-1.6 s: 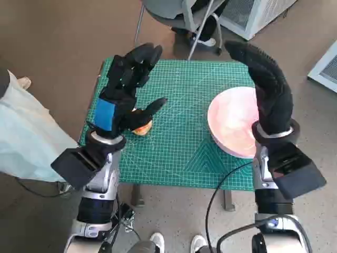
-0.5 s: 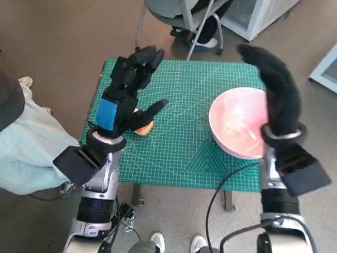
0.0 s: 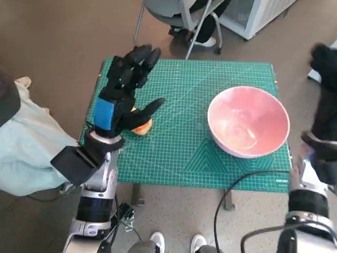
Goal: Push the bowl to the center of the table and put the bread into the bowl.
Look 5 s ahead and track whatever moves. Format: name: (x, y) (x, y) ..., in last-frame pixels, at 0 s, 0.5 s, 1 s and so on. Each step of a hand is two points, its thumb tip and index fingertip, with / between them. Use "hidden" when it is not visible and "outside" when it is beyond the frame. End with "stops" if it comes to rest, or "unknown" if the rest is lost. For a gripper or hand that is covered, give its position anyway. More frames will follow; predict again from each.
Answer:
pink bowl: (248, 122) (248, 122) (248, 122) (239, 122) (224, 120) (211, 117) (205, 117) stops
hand on the left: (164, 100)/(159, 50) (162, 100)/(157, 51) (159, 101)/(154, 52) (154, 104)/(149, 55) (149, 107)/(142, 58) (146, 108)/(138, 61) (137, 108)/(128, 63) (127, 105)/(124, 62) (121, 106)/(129, 63) (127, 118)/(140, 85) (132, 122)/(143, 97)
hand on the right: (329, 71)/(313, 50) (320, 85)/(304, 70) (312, 98)/(295, 91) (303, 102)/(284, 97) (296, 97)/(275, 91) (285, 90)/(263, 84) (285, 82)/(263, 77) (287, 68)/(252, 54) (278, 56)/(229, 31) (252, 72)/(214, 47) (250, 77)/(211, 51)

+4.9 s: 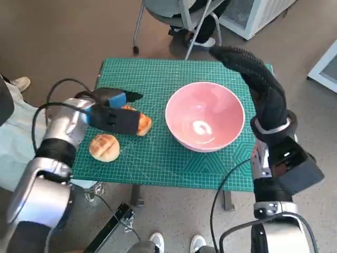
oblong bread loaf: (133, 119) (133, 119) (133, 119) (134, 114) (137, 87) (160, 58) (181, 80) (202, 101) (202, 111) (201, 121) (201, 126)
hand on the left: (132, 121)/(142, 96) (133, 125)/(145, 104) (134, 129)/(147, 111) (131, 125)/(147, 106) (128, 100)/(148, 75) (153, 73)/(174, 45) (173, 93)/(196, 68) (194, 112)/(218, 92) (173, 113)/(199, 84) (153, 113)/(181, 76) (132, 121)/(160, 79)
hand on the right: (250, 76)/(211, 50) (251, 78)/(212, 52) (252, 80)/(214, 55) (252, 81)/(214, 56) (252, 81)/(214, 56) (252, 81)/(214, 57) (255, 82)/(218, 58) (257, 83)/(222, 59) (258, 83)/(224, 58) stops

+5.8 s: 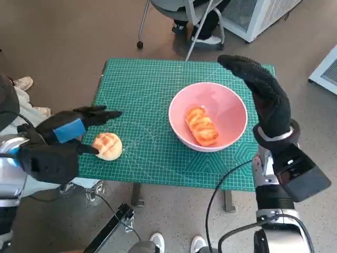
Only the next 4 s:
round bread bun: (105, 147) (105, 147) (105, 146) (108, 137) (120, 96) (177, 80) (193, 109) (190, 129) (190, 129)
hand on the left: (98, 152)/(121, 113) (102, 160)/(125, 128) (106, 158)/(127, 133) (106, 150)/(126, 129) (119, 114)/(137, 87) (177, 98)/(201, 70) (190, 124)/(215, 99) (195, 128)/(220, 89) (200, 96)/(187, 45)
hand on the right: (255, 83)/(219, 59) (255, 83)/(218, 58) (257, 82)/(220, 57) (258, 82)/(222, 56) (257, 82)/(221, 57) (257, 82)/(220, 57) (259, 82)/(223, 56) (262, 82)/(228, 57) (270, 78)/(239, 49)

